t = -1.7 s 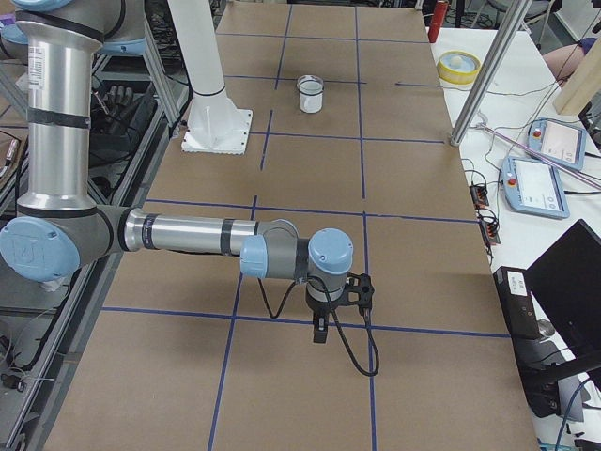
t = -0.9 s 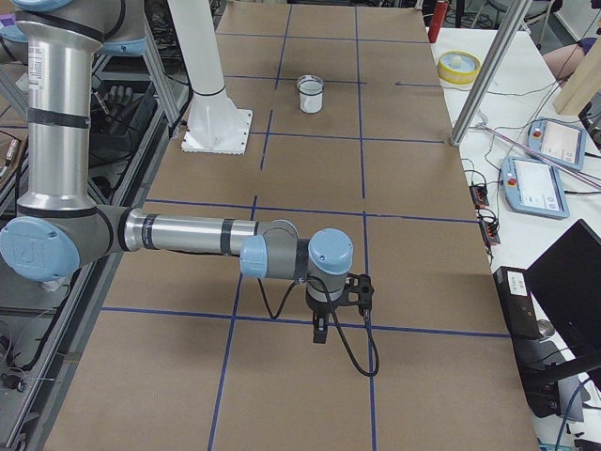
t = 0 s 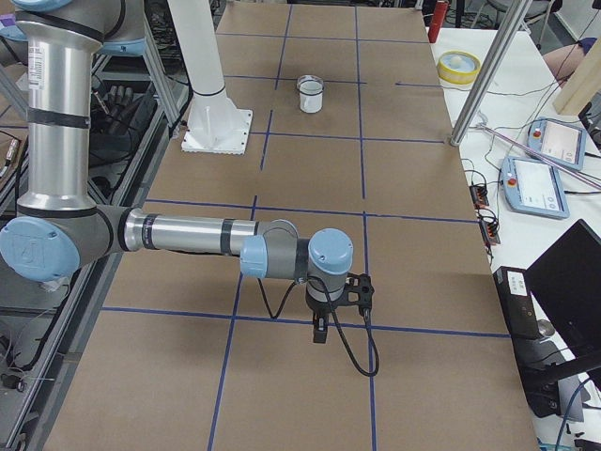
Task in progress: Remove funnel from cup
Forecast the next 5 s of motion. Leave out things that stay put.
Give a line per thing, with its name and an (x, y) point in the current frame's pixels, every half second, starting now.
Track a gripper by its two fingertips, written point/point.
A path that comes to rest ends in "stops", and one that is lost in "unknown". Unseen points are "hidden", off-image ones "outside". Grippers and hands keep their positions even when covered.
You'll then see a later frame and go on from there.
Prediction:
clear glass funnel: (311, 87) (311, 87) (311, 87) (311, 87) (311, 87) (311, 87) (311, 87) (310, 87) (314, 79) (321, 65) (350, 65)
robot's left gripper: outside/(346, 4) (335, 28)/(343, 34) (320, 59)/(330, 69) (313, 74)/(322, 85) (312, 85)/(320, 94) (313, 89)/(318, 97) (314, 92)/(317, 97) (315, 94)/(316, 95) (317, 89)/(317, 90) (335, 67)/(336, 67) (367, 66)/(367, 66)

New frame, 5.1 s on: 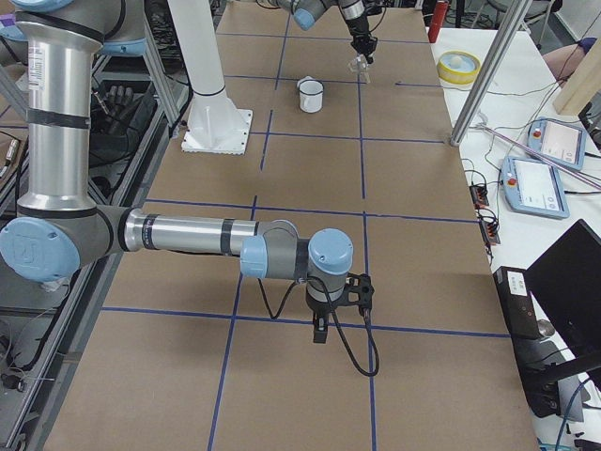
clear glass funnel: (359, 66) (379, 81) (380, 88) (378, 93) stops
robot's left gripper: (373, 68)/(374, 68) (389, 78)/(389, 78) (389, 81)/(389, 81) (385, 88)/(386, 87) (382, 92)/(382, 92) (376, 93)/(386, 88) (369, 85)/(382, 79) (351, 67)/(364, 69) (329, 53)/(339, 59) (312, 62)/(320, 70) (305, 72)/(311, 81)

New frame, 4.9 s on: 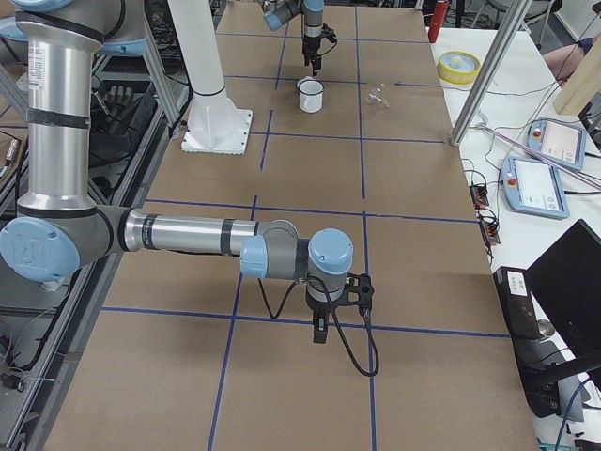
white lid with knob: (308, 83) (308, 83) (308, 83) (308, 83) (308, 83) (310, 77) (314, 69) (314, 76) (313, 80) stops
robot's left gripper: (306, 70)/(313, 79) (303, 77)/(309, 85) (304, 79)/(309, 86) (305, 81)/(308, 86) (305, 81)/(308, 86) (307, 78)/(309, 82) (313, 58)/(316, 61) (312, 67)/(316, 71) (310, 79)/(314, 83) stops

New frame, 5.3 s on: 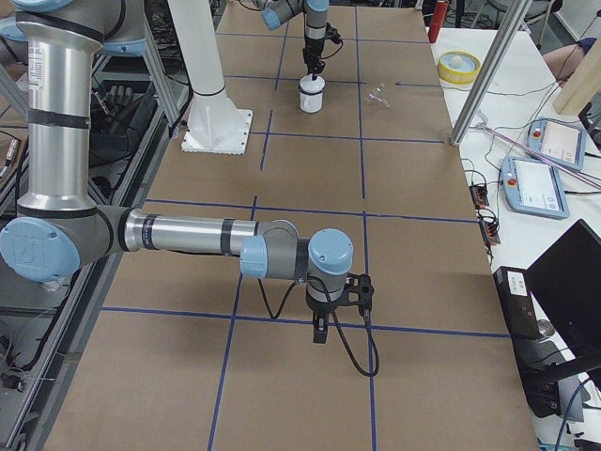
robot's left gripper: (309, 79)/(313, 83) (309, 79)/(313, 83) (309, 79)/(312, 84) (308, 79)/(312, 83) (308, 79)/(311, 84) (308, 80)/(312, 84) (306, 73)/(316, 83) (331, 42)/(338, 52) outside/(346, 4) outside outside

